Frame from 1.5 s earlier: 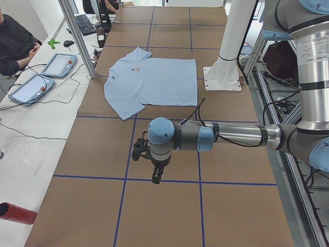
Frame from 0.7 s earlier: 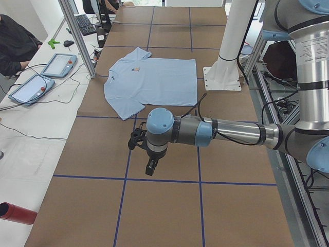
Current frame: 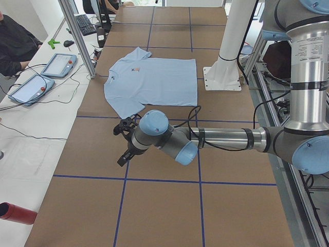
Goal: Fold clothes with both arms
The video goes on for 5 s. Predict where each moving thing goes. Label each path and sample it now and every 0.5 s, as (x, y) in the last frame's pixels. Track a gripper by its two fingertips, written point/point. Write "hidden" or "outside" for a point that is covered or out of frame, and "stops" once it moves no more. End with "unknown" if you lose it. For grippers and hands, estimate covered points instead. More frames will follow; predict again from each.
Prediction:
robot's left gripper: (123, 162)/(137, 149) (122, 160)/(134, 146) stops
robot's right gripper: (156, 4)/(154, 0) (147, 8)/(146, 5) (137, 25)/(139, 22) (134, 42)/(135, 39) (135, 47)/(136, 45) (137, 49)/(138, 47) (137, 49)/(137, 48) (134, 47)/(134, 47) (132, 56)/(132, 55) (130, 61)/(130, 61) (127, 63)/(129, 62)

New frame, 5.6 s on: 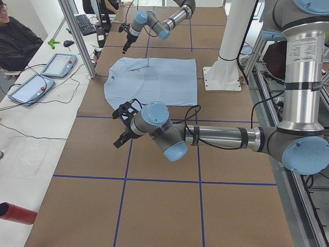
robot's left gripper: (117, 143)/(131, 131) (114, 129)/(124, 115) (115, 118)/(120, 104) (120, 112)/(122, 99) (123, 117)/(124, 106) (123, 121)/(123, 114) (123, 121)/(122, 115) (123, 120)/(123, 116) (123, 117)/(123, 116) (127, 101)/(127, 101) (133, 92)/(133, 91)
robot's right gripper: (124, 54)/(128, 48) (128, 28)/(129, 22) (134, 6)/(133, 2) (142, 2)/outside (144, 2)/outside stops

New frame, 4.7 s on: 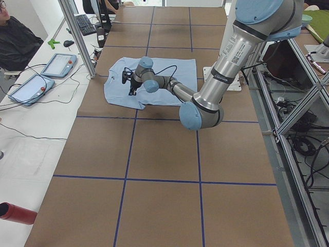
robot's left gripper: (130, 95)/(130, 95) (132, 91)/(132, 91) (130, 88)/(130, 88) (133, 88)/(134, 83) (143, 87)/(144, 76) (150, 88)/(152, 76) (162, 92)/(162, 81) (178, 95)/(177, 85) (192, 102)/(190, 93) (196, 106)/(194, 98) (196, 106)/(194, 101)
robot's right gripper: (144, 2)/outside (145, 2)/outside (145, 2)/outside (146, 4)/(145, 1) (147, 13)/(147, 10) (158, 28)/(160, 25) (172, 38)/(175, 35) (183, 43)/(186, 41) (189, 46)/(191, 44) stops

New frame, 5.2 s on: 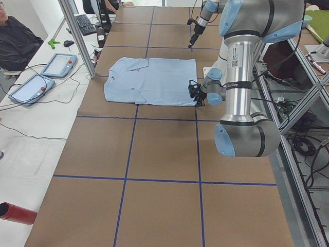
robot's right gripper: (189, 48)/(192, 46) (188, 49)/(191, 46) (189, 49)/(191, 47) (189, 50)/(192, 48) (190, 56)/(192, 53) (189, 58)/(192, 55) (192, 60)/(194, 57) (193, 60)/(195, 58) stops

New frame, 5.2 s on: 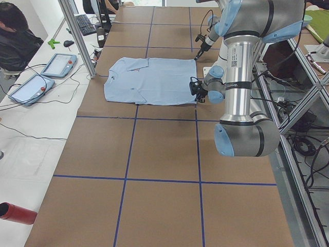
light blue t-shirt: (151, 82) (155, 79) (160, 76) (159, 78) (156, 80) (153, 81) (150, 82) (148, 83) (146, 82) stops
robot's left gripper: (196, 101)/(196, 100) (196, 94)/(196, 94) (206, 72)/(206, 72) (199, 63)/(199, 63) (172, 68)/(172, 67) (148, 78)/(148, 78) (134, 92)/(134, 92) (129, 100)/(129, 100) (127, 99)/(127, 99) (124, 99)/(124, 99) (124, 101)/(126, 95)
robot's right gripper: (195, 60)/(195, 60) (192, 54)/(192, 54) (197, 36)/(197, 36) (191, 30)/(191, 30) (173, 35)/(173, 35) (154, 43)/(154, 43) (143, 52)/(143, 52) (138, 54)/(138, 54) (137, 52)/(137, 52) (137, 53)/(137, 53) (137, 55)/(138, 52)

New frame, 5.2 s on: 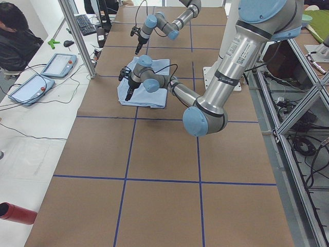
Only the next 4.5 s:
light blue t-shirt: (144, 83) (144, 83) (144, 83) (144, 83) (144, 83) (144, 83) (143, 84) (139, 88) (134, 93) (129, 98)
robot's left gripper: (127, 100)/(129, 92) (147, 103)/(150, 93) (159, 107)/(160, 98) (161, 109)/(162, 103) (164, 108)/(164, 104) (164, 107)/(165, 105) (163, 107)/(163, 107) (144, 114)/(144, 114) (117, 118)/(117, 118) (103, 123)/(104, 123)
robot's right gripper: (137, 54)/(139, 49) (141, 49)/(143, 43) stops

